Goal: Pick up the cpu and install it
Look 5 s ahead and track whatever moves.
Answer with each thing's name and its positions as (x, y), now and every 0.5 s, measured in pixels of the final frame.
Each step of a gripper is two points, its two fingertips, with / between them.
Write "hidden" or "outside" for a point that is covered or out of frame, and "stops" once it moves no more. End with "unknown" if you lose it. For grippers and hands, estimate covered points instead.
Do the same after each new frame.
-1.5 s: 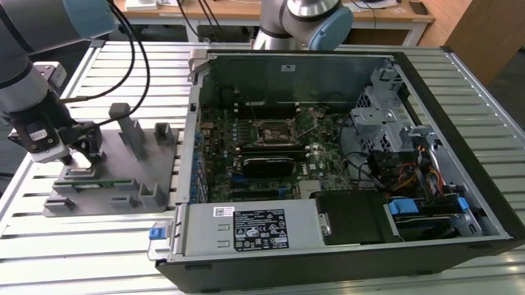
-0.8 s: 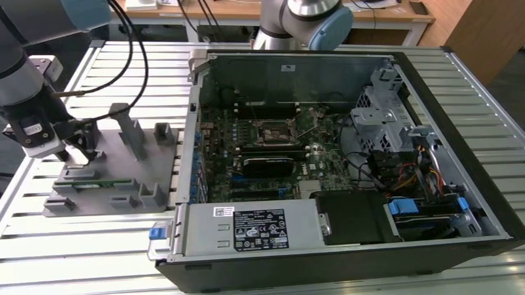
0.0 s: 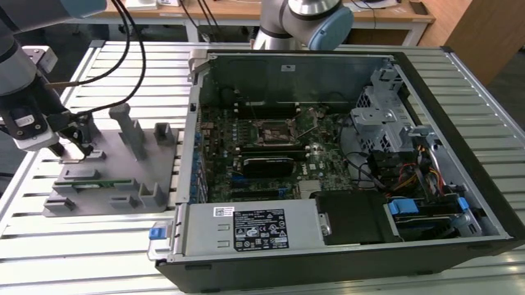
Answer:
square silver CPU chip: (74, 153) (72, 151) (70, 148) (66, 145) (63, 141) (60, 138) (56, 134) (53, 129) (49, 125) (43, 119) (38, 113)
gripper: (89, 154)/(66, 155) (87, 152)/(63, 152) (85, 149)/(61, 150) (83, 146)/(58, 147) (81, 143)/(55, 143) (78, 139)/(52, 140) (75, 136)/(49, 136) (73, 132)/(46, 132) (69, 127)/(42, 127) (65, 122)/(37, 122) (60, 116)/(32, 116)

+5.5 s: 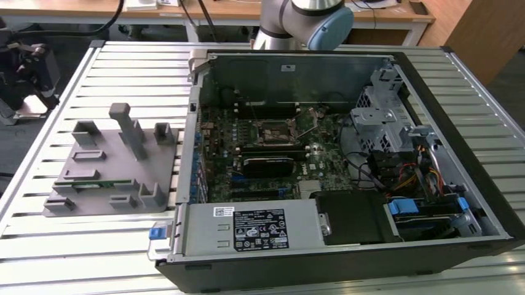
square silver CPU chip: (32, 107) (26, 100) (21, 93) (16, 88) (15, 85) (15, 84) (18, 84) (24, 84) (30, 84) (36, 84) (48, 84)
gripper: (56, 109)/(26, 110) (51, 103)/(21, 103) (46, 96)/(15, 97) (42, 91)/(10, 91) (40, 88)/(8, 88) (41, 88)/(9, 88) (45, 87)/(13, 87) (50, 87)/(18, 87) (56, 88)/(24, 87) (60, 88)/(28, 88) (71, 88)/(39, 88)

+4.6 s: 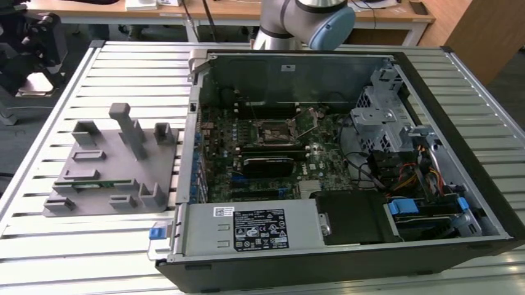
square silver CPU chip: (37, 84) (50, 84) (64, 84) (77, 84) (91, 84) (107, 84) (123, 84) (140, 84) (156, 84) (172, 84) (190, 83)
gripper: (62, 88)/(30, 88) (73, 88)/(42, 88) (82, 88)/(51, 88) (97, 88)/(66, 88) (113, 88)/(82, 88) (128, 88)/(98, 88) (144, 88)/(114, 88) (159, 88)/(130, 88) (174, 88)/(145, 88) (190, 88)/(160, 88) (205, 88)/(176, 87)

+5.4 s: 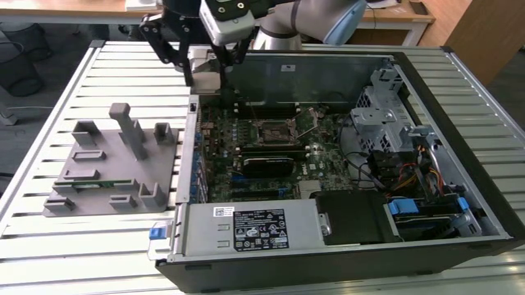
square silver CPU chip: (206, 83) (219, 81) (232, 80) (243, 78) (254, 76) (266, 74) (276, 73) (284, 72) stops
gripper: (222, 87)/(194, 87) (235, 85)/(207, 85) (247, 84)/(220, 84) (258, 81)/(231, 81) (267, 79)/(241, 79) (278, 77)/(252, 77) (290, 76)/(264, 76) (297, 76)/(272, 76) stops

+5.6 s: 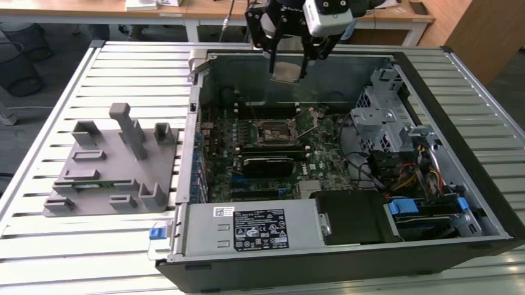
gripper: (300, 79)/(274, 74) (300, 80)/(275, 74) (300, 81)/(276, 73) (300, 82)/(277, 73) (300, 83)/(278, 73) (300, 84)/(279, 73) (300, 85)/(280, 73) (300, 86)/(281, 73) stops

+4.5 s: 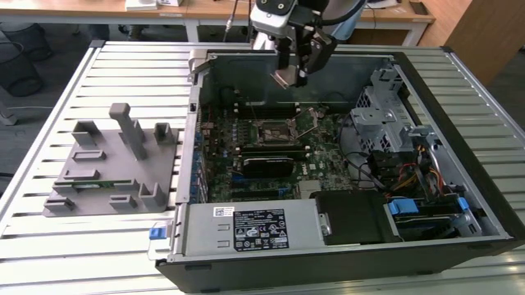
square silver CPU chip: (287, 76) (287, 77) (287, 77) (287, 78) (287, 80) (287, 82) (287, 85) (287, 88) (286, 91) stops
gripper: (299, 88)/(284, 73) (298, 89)/(285, 74) (297, 90)/(286, 74) (296, 91)/(287, 75) (295, 93)/(289, 76) (296, 95)/(290, 78) (295, 98)/(290, 81) (294, 101)/(289, 85) (294, 105)/(288, 89) stops

